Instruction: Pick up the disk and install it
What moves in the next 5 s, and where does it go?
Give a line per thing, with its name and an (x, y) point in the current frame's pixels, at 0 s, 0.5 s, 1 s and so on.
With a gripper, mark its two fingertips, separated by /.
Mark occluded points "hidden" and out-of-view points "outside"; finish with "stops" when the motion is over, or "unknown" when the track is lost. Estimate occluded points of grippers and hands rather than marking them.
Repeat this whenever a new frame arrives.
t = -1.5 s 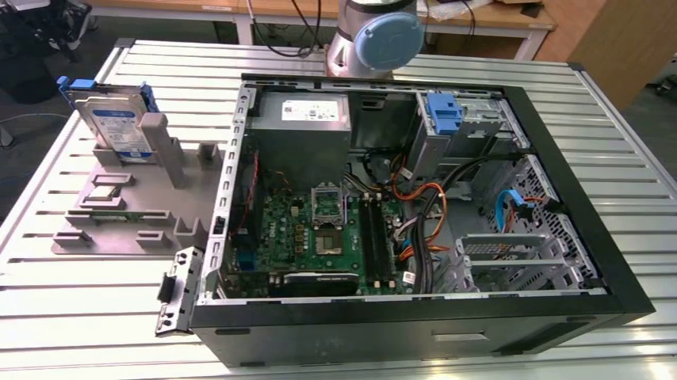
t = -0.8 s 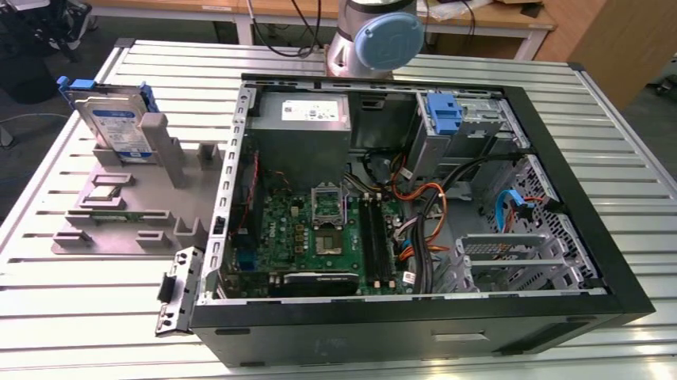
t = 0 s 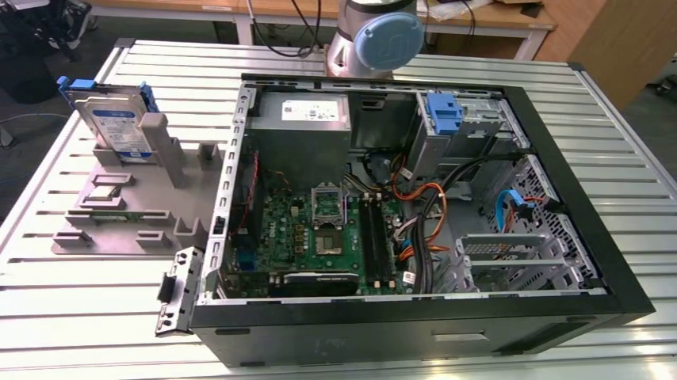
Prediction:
gripper: (78, 62)/(78, 62) (75, 57)/(75, 57) (72, 52)/(72, 52) (71, 43)/(71, 43) (73, 46)/(73, 46) (73, 46)/(72, 46) (76, 46)/(76, 46) (81, 49)/(81, 49) (84, 52)/(84, 52) stops

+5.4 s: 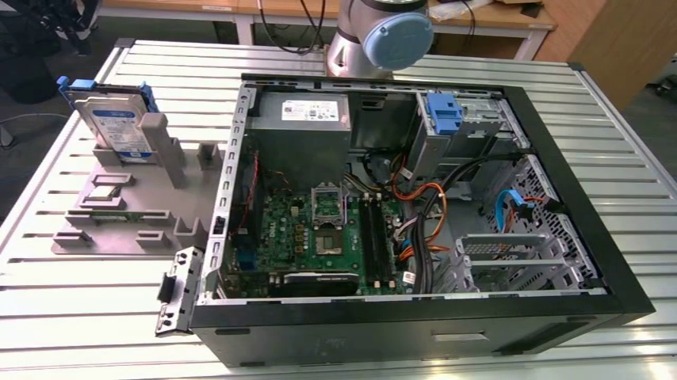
gripper: (89, 55)/(89, 55) (90, 59)/(90, 59) (90, 63)/(90, 63) (88, 68)/(88, 68) (88, 73)/(88, 73) (88, 71)/(88, 71) (91, 70)/(91, 70) (95, 73)/(95, 73) (98, 76)/(98, 76) (104, 79)/(104, 79) (106, 83)/(106, 83)

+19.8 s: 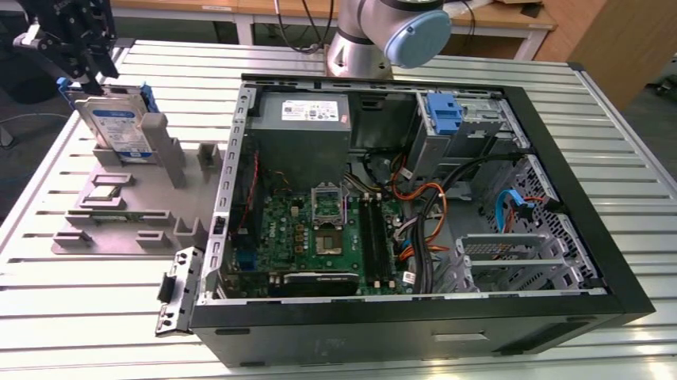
gripper: (113, 79)/(98, 96) (112, 79)/(99, 96) (113, 77)/(97, 97) (114, 77)/(97, 100) (114, 79)/(100, 102) (115, 83)/(102, 106) (116, 85)/(104, 108) (118, 88)/(105, 111) (120, 92)/(108, 115) stops

